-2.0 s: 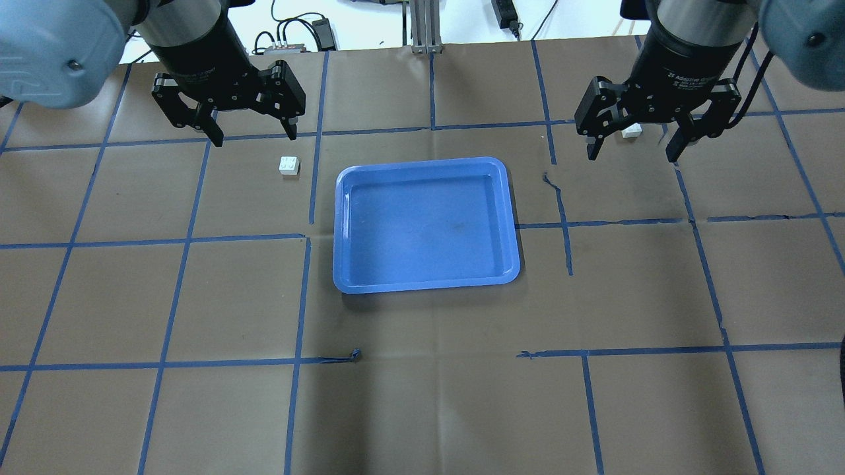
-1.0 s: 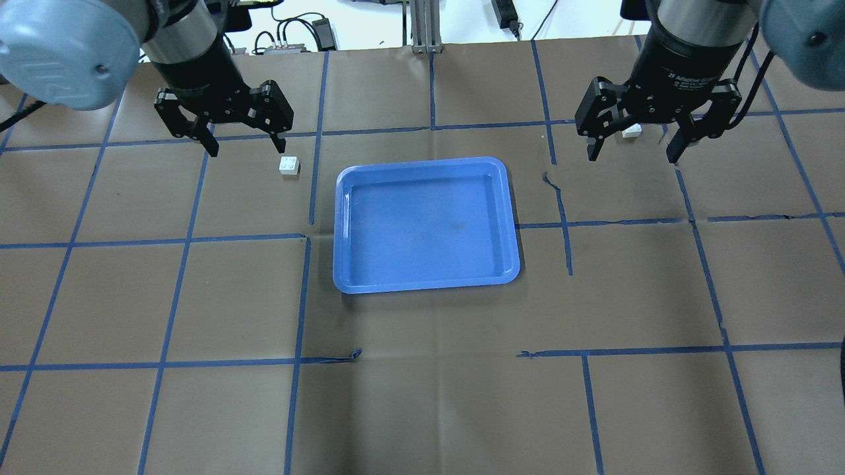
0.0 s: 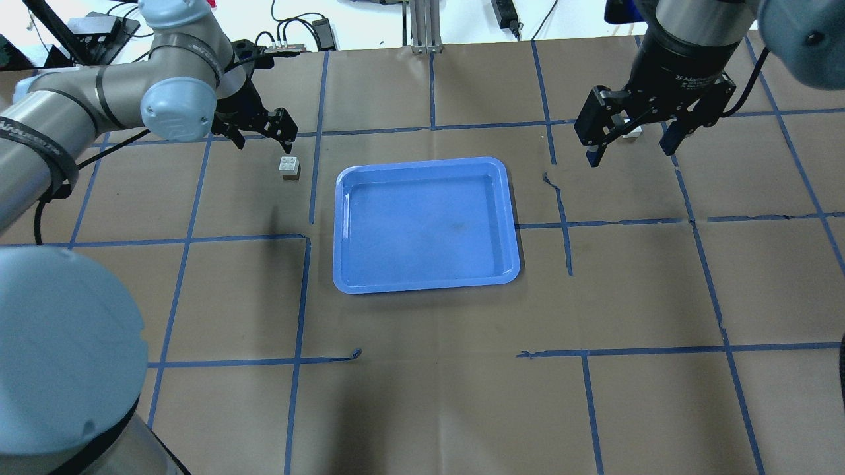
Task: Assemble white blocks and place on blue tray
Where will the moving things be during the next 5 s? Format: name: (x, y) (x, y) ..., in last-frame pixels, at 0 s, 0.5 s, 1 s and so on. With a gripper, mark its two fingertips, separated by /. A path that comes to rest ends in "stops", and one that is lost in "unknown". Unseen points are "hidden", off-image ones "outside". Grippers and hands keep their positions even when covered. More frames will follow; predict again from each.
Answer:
small white block: (289, 166) (289, 166) (289, 166) (287, 164) (320, 164) (366, 182) (404, 213) (414, 225) (416, 233) stops
robot's left gripper: (251, 145)/(292, 149) (266, 149)/(303, 153) (272, 155)/(301, 159) (282, 157)/(295, 162) (317, 151)/(325, 163) (384, 172)/(387, 186) (412, 203)/(412, 218) (425, 216)/(423, 231) (424, 225)/(422, 241) (424, 230)/(423, 245) (424, 222)/(423, 252)
robot's right gripper: (602, 165)/(664, 144) (627, 162)/(676, 125) (640, 158)/(668, 111) (668, 120)/(678, 75) (685, 85)/(679, 45) (682, 89)/(671, 52) (667, 115)/(655, 82) (649, 125)/(637, 91) (646, 135)/(634, 101) (643, 147)/(631, 115) (643, 151)/(632, 119)

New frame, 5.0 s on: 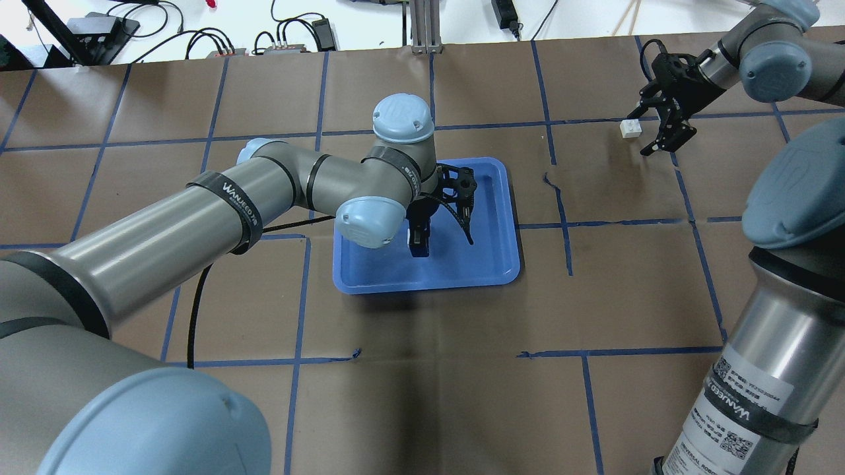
small white block: (631, 128) (631, 133) (632, 135) (635, 131) (649, 109) (607, 122) (559, 138) (511, 156) (466, 180) (444, 209) (444, 222)
robot's left gripper: (424, 224)/(423, 251) (427, 216)/(426, 256) (427, 213)/(426, 253) (425, 200)/(427, 243) (399, 189)/(406, 237) (375, 189)/(388, 242) (331, 189)/(369, 235) (269, 179)/(327, 202) (225, 175)/(290, 183) (192, 179)/(256, 180) (188, 183)/(252, 183)
robot's right gripper: (643, 151)/(632, 119) (639, 147)/(631, 125) (638, 140)/(634, 128) (643, 131)/(639, 117) (655, 116)/(651, 102) (640, 129)/(635, 114) (587, 150)/(583, 135) (514, 164)/(514, 148) (466, 187)/(469, 171) (445, 219)/(447, 202) (445, 232)/(447, 216)

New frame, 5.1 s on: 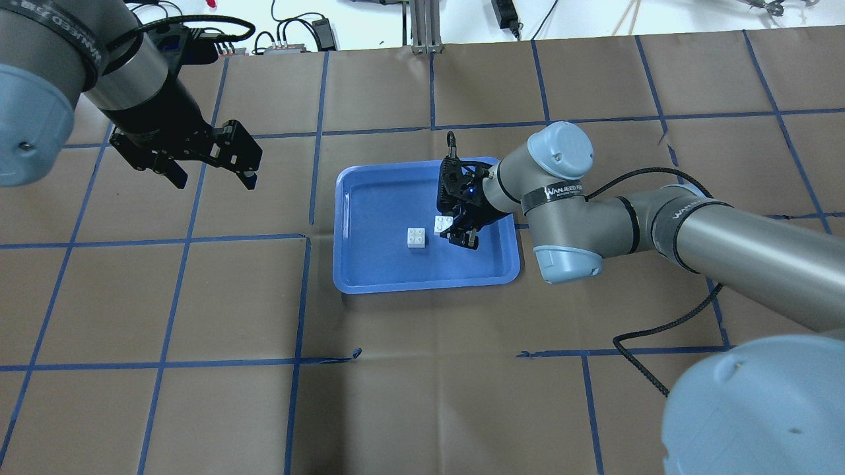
small white block: (444, 226) (440, 229) (437, 233) (434, 236) stops
robot's left gripper: (189, 184)/(252, 184) (191, 186)/(254, 187) (193, 188)/(255, 188) (194, 189)/(255, 189) (196, 196)/(257, 197) (195, 191)/(256, 192) (195, 190)/(257, 190) (196, 192)/(258, 193) (198, 195)/(259, 196) stops
robot's right gripper: (445, 234)/(447, 218) (440, 242)/(441, 226) (437, 246)/(438, 230) stops

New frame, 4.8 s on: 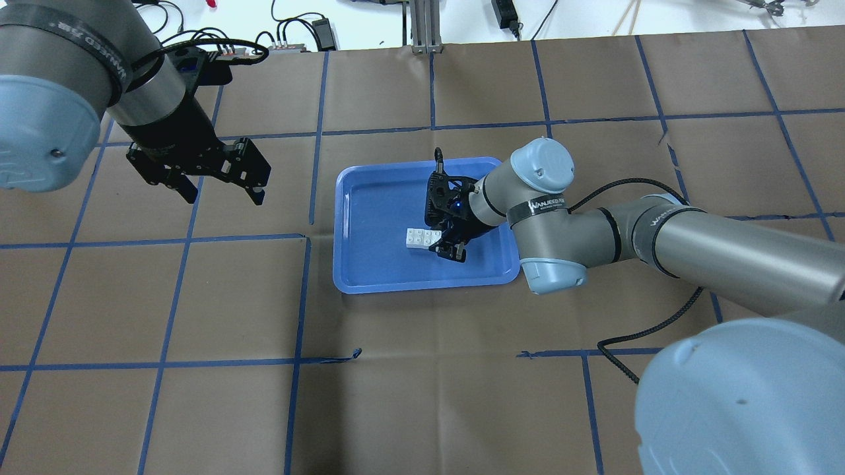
robot's right gripper: (434, 249)/(436, 233) (434, 248)/(436, 232) (434, 249)/(436, 233) (434, 249)/(436, 233) (434, 250)/(436, 233) (434, 253)/(437, 227) (436, 251)/(440, 209) (449, 231)/(457, 189) (493, 203)/(514, 166) (546, 182)/(595, 158) (578, 173)/(645, 164)

